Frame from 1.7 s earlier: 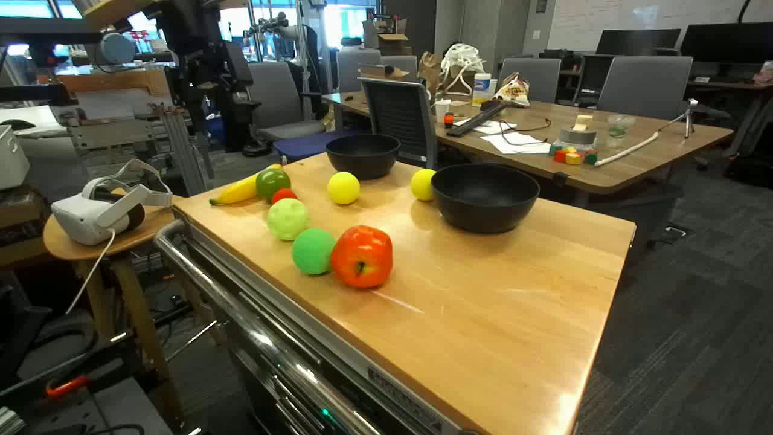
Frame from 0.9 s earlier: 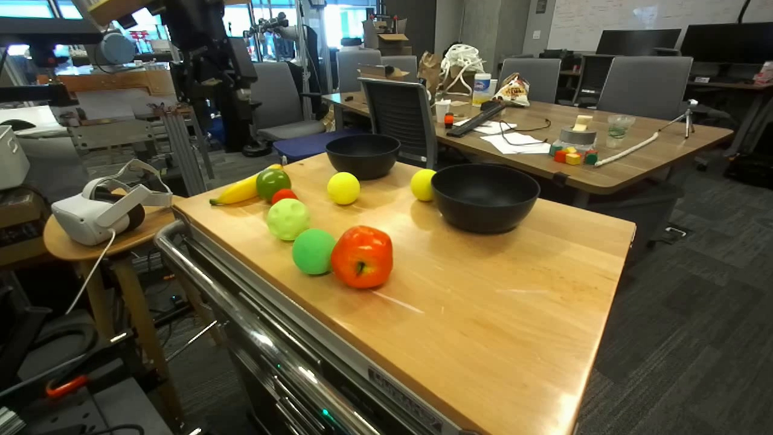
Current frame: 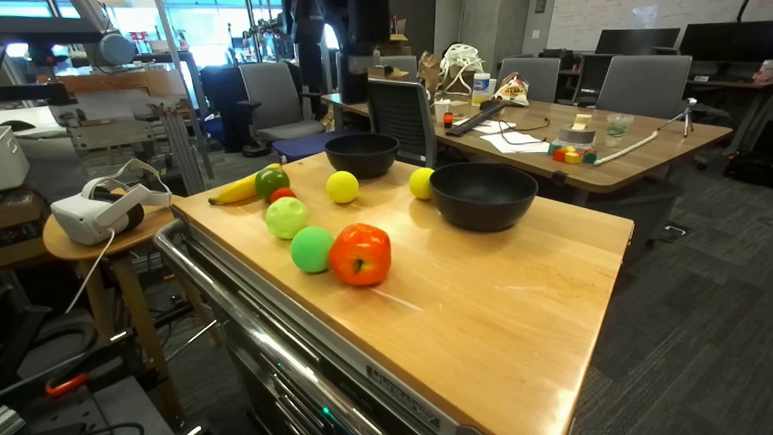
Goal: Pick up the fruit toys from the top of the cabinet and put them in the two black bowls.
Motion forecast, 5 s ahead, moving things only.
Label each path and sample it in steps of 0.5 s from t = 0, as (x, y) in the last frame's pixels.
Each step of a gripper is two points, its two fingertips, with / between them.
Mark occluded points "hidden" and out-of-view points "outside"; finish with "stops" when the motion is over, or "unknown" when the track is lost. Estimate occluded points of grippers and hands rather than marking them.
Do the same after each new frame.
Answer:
large red toy tomato: (361, 256) (361, 256) (361, 256) (361, 256) (361, 256) (363, 252) (388, 196) (413, 140) (436, 121) (458, 159) (473, 187)
gripper: (356, 104)/(315, 89) (368, 125)/(330, 106) (393, 205)/(361, 166) (385, 232)/(356, 189) (373, 268)/(349, 221) (368, 282)/(347, 236) (373, 272)/(353, 232) (428, 142)/(391, 121) (459, 149)/(423, 134) (489, 184)/(453, 168) (498, 185)/(455, 166)

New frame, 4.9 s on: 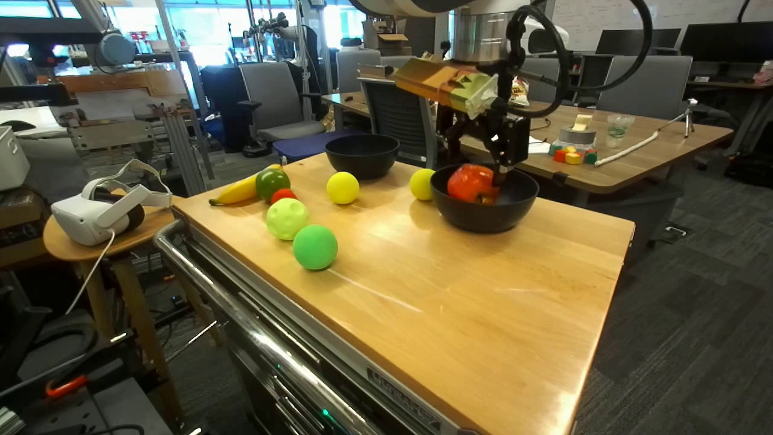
gripper: (497, 186)/(455, 167) (504, 137)/(453, 122) (498, 136)/(446, 121) (468, 130)/(420, 118) (414, 146)/(375, 134) (412, 149)/(379, 136) (433, 134)/(410, 120) (397, 153)/(390, 132) (391, 155)/(391, 131) (400, 186)/(401, 162) (413, 195)/(415, 170)

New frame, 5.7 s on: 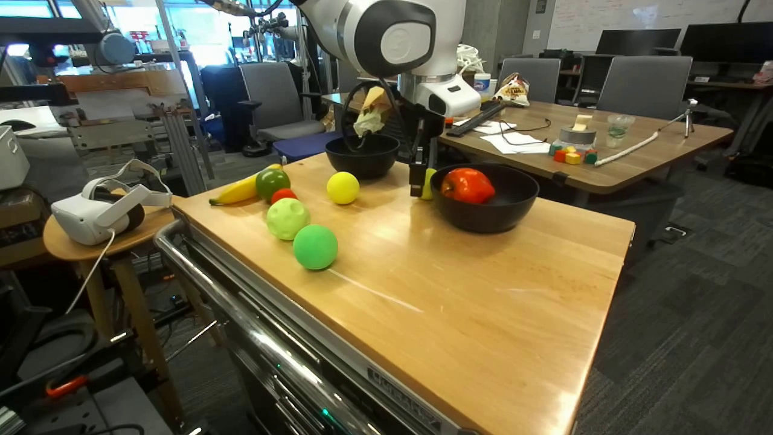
yellow toy lemon: (425, 185) (413, 149) (465, 115) (481, 159) (498, 204) stops
yellow toy lemon: (343, 188) (343, 188) (343, 188) (343, 188) (343, 188) (343, 188) (343, 188) (343, 189) (344, 189) (344, 190) (382, 132)
gripper: (416, 198)/(417, 186) (399, 161)/(399, 150) (458, 133)/(450, 127) (492, 190)/(480, 181) (499, 174)/(471, 161) (419, 77)/(384, 66) (392, 87)/(354, 73) (369, 132)/(330, 116) (368, 176)/(332, 160) (360, 201)/(332, 190) (374, 181)/(351, 176)

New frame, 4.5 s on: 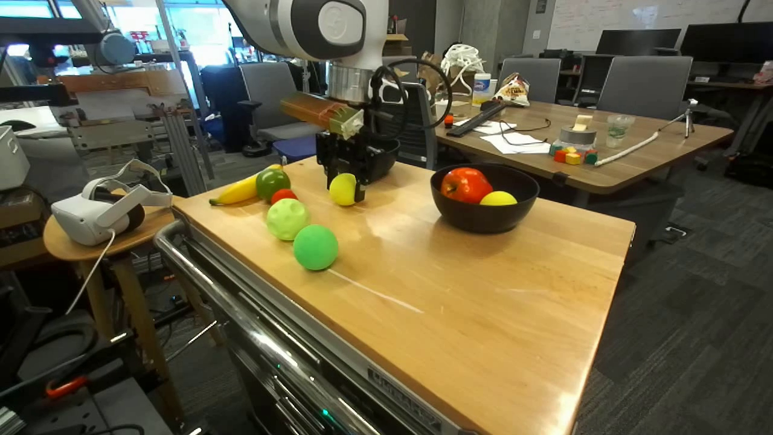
yellow toy lemon: (344, 190) (385, 128) (431, 103) (484, 133) (513, 161) (506, 176) (506, 186) stops
gripper: (359, 202)/(333, 191) (378, 174)/(355, 170) (478, 70)/(446, 79) (541, 135)/(509, 138) (532, 172)/(505, 169) (523, 186)/(494, 178) (487, 162)/(450, 153) (359, 104)/(329, 88) (298, 129)/(278, 106) (298, 157)/(278, 133) (300, 195)/(277, 171)

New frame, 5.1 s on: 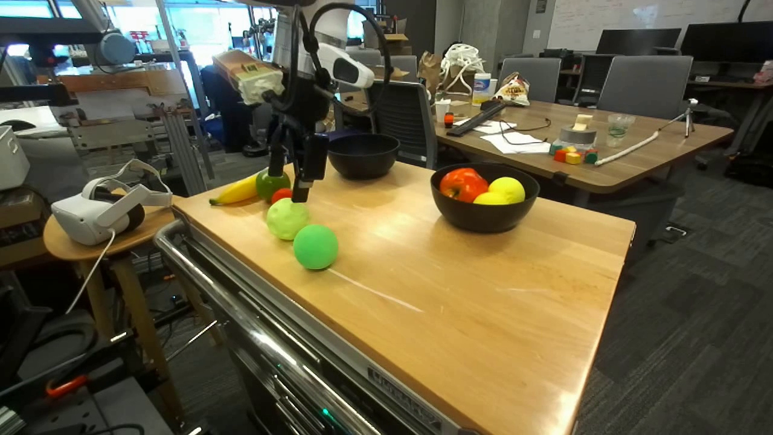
pale green bumpy toy fruit: (287, 219) (287, 219) (286, 221) (285, 223) (284, 226) (289, 214) (305, 141) (325, 104) (345, 110) (364, 116) (367, 126)
gripper: (299, 203)/(276, 180) (302, 221)/(279, 197) (315, 238)/(297, 216) (307, 239)/(289, 215) (292, 242)/(274, 216) (282, 239)/(271, 223) (307, 152)/(291, 148) (363, 100)/(349, 101) (388, 132)/(378, 132) (385, 133)/(367, 131) (372, 82)/(333, 74)

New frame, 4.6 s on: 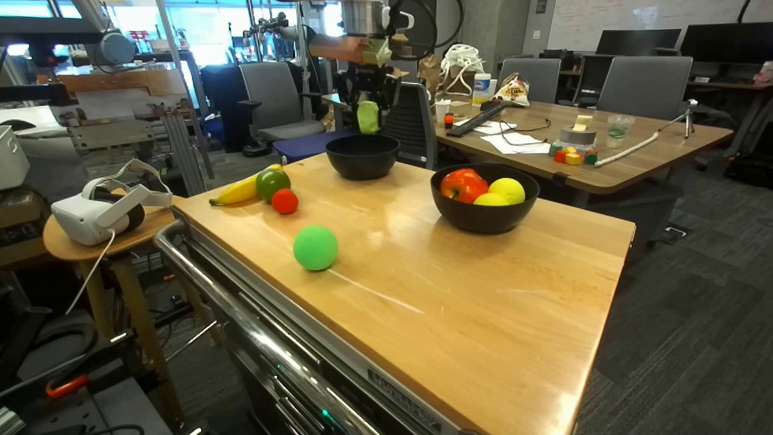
pale green bumpy toy fruit: (368, 117) (367, 129) (365, 140) (364, 151) stops
yellow toy banana: (246, 187) (246, 187) (246, 187) (246, 187) (246, 187) (246, 187) (246, 187) (245, 186) (248, 177) (298, 132) (375, 103)
gripper: (382, 127)/(359, 124) (373, 71)/(333, 63) (381, 52)/(339, 43) (348, 89)/(309, 79) (295, 139)/(257, 136) (286, 152)/(249, 151) (289, 166)/(251, 162) (278, 185)/(247, 180) (275, 178)/(260, 175) (322, 117)/(306, 120) (395, 92)/(379, 98)

